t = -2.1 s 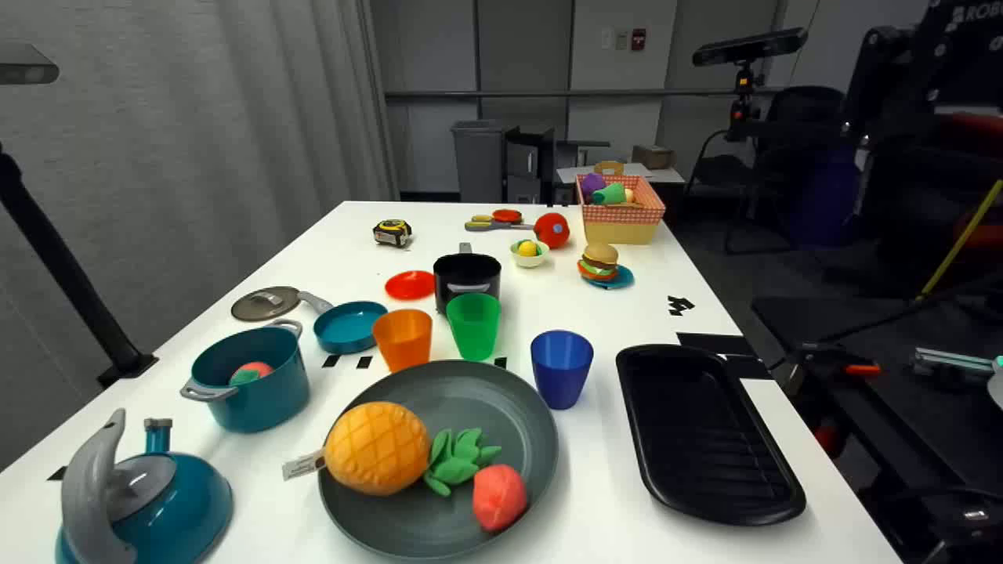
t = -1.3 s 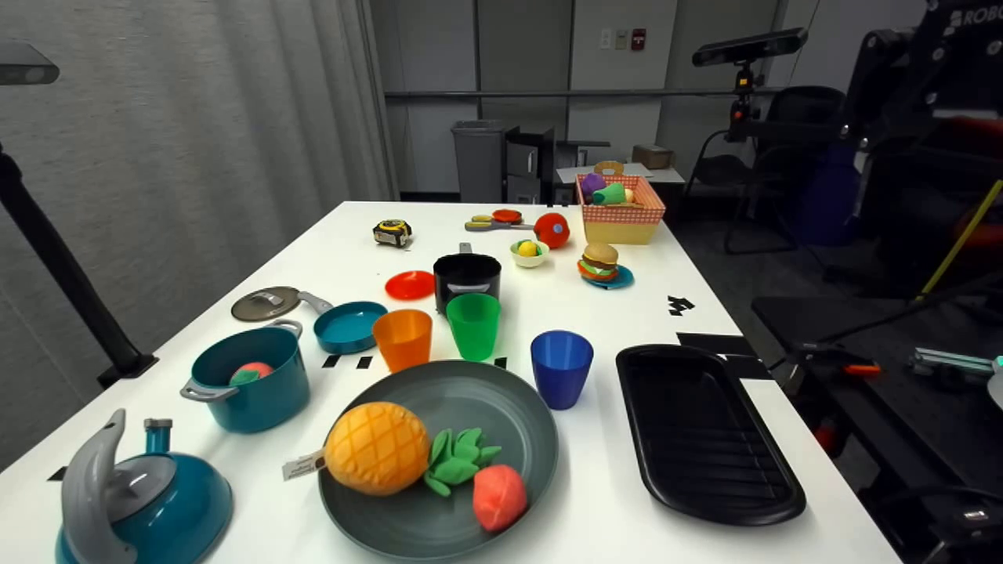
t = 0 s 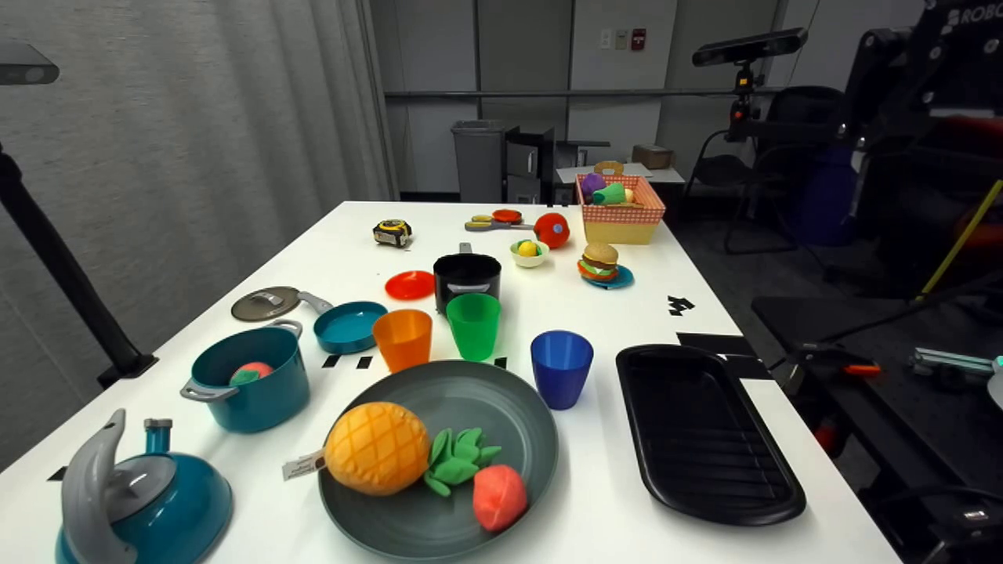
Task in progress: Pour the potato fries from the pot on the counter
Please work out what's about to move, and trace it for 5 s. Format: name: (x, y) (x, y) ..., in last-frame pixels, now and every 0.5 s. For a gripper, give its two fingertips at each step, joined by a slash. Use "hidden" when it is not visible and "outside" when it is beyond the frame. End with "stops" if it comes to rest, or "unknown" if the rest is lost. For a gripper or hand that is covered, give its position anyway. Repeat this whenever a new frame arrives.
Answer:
gripper: (868, 211)/outside (844, 212)/(968, 260) (847, 213)/(967, 262) (847, 213)/(959, 261) (823, 136)/(888, 151) outside outside outside (638, 71)/(598, 83) (598, 95)/(553, 110) (596, 93)/(551, 108)

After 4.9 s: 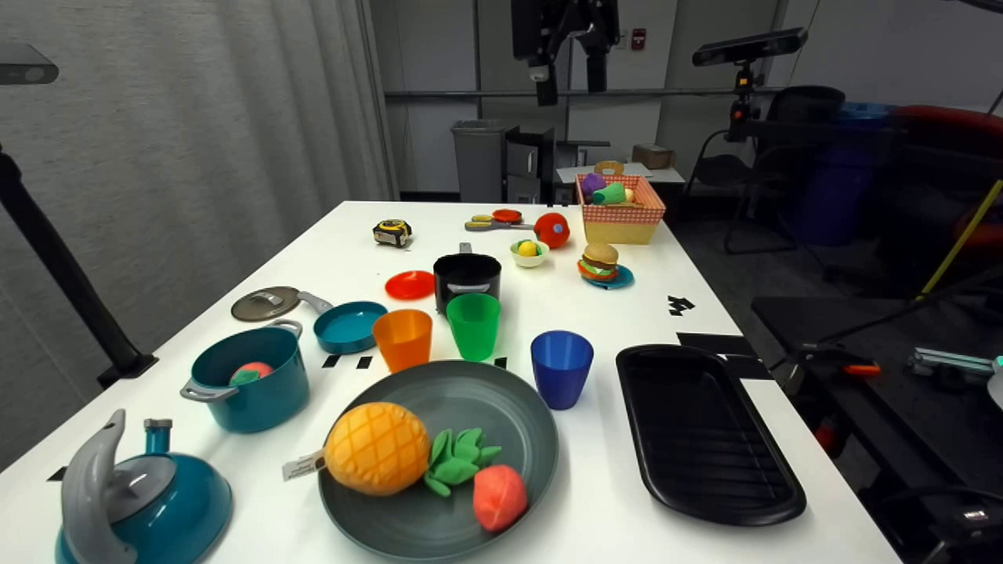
gripper: (596, 90)/(550, 104) (591, 128)/(542, 150) (554, 171)/(504, 191) (524, 177)/(473, 194) (526, 183)/(475, 200) (537, 208)/(487, 227) (543, 218)/(495, 238) (532, 244)/(485, 262) (520, 266)/(482, 280) (496, 281)/(484, 284) (489, 269)/(487, 269)

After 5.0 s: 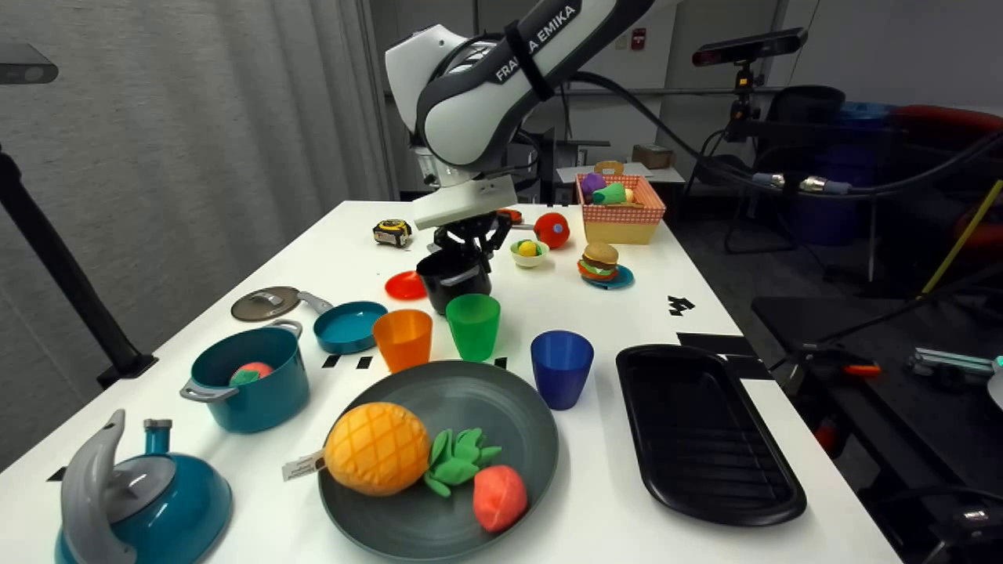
black pot with gray handles: (453, 280) (426, 239) (404, 185) (381, 166) (368, 137) (353, 106) (337, 74) (321, 43) (309, 15) hidden hidden
yellow toy fry: hidden hidden (411, 190) (381, 179) (372, 159) (354, 129) (333, 98) (313, 66) (300, 35) (305, 9) (317, 23)
yellow toy fry: hidden hidden hidden (384, 180) (376, 160) (357, 130) (337, 100) (316, 69) (304, 38) (310, 11) (322, 27)
yellow toy fry: hidden hidden hidden (375, 177) (365, 152) (346, 121) (327, 88) (307, 55) (294, 25) (300, 4) (313, 16)
yellow toy fry: hidden hidden hidden hidden (359, 149) (343, 120) (324, 86) (305, 52) (291, 21) hidden hidden
gripper: (489, 269)/(487, 269) (464, 231)/(461, 232) (441, 175)/(439, 176) (414, 156)/(412, 157) (397, 129)/(395, 130) (386, 91)/(384, 92) (375, 74)/(373, 75) (355, 48)/(353, 48) (334, 15)/(332, 15) outside outside

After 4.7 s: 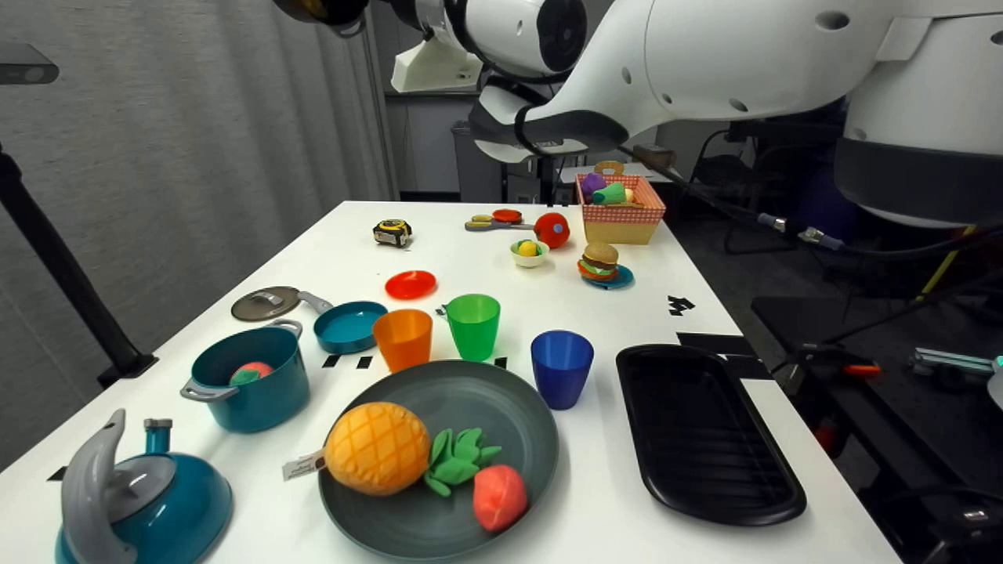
black pot with gray handles: hidden (323, 14) (330, 3) (342, 0) (371, 41) (400, 69) (430, 94) (460, 119) (465, 193) (468, 270) (472, 269)
yellow toy fry: (313, 8) (321, 37) (391, 261) (404, 284) stops
yellow toy fry: (318, 11) (325, 40) (431, 253) (429, 307) (436, 321) stops
yellow toy fry: (309, 3) (318, 28) (383, 143) hidden (491, 399) stops
yellow toy fry: hidden (312, 25) (328, 28) (342, 28) (377, 78) hidden hidden hidden hidden hidden hidden
gripper: outside (357, 6)/(355, 6) outside outside (403, 44)/(400, 44) (433, 116)/(431, 116) (445, 131)/(443, 131) (494, 110)/(492, 111) (488, 210)/(486, 211) (499, 255)/(497, 257) (504, 252)/(502, 253)

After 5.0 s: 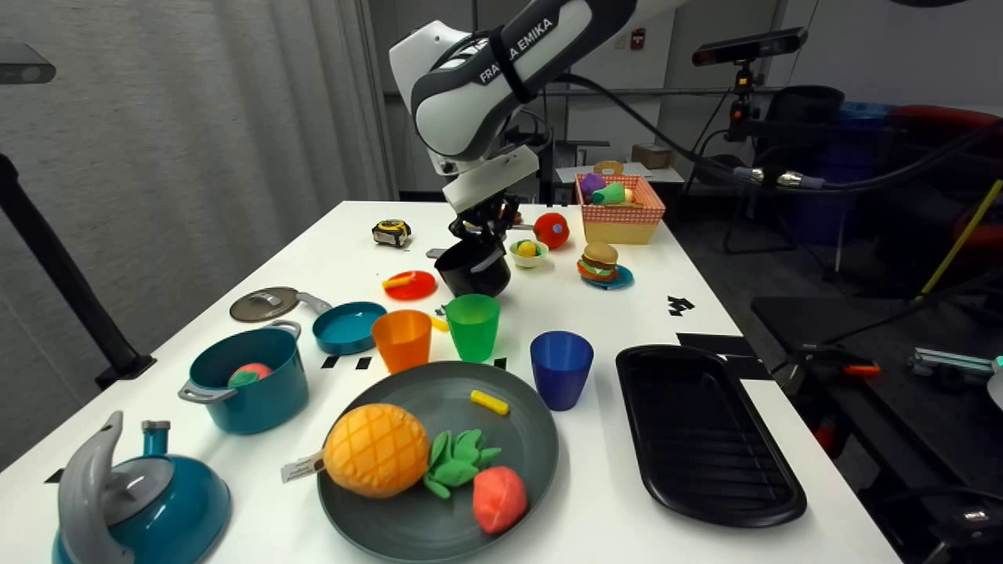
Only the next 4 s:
gripper: (504, 252)/(502, 253) (501, 259)/(499, 260) (501, 259)/(499, 260) (513, 262)/(487, 274) (515, 257)/(472, 275) (512, 259)/(468, 276) (505, 256)/(461, 271) stops

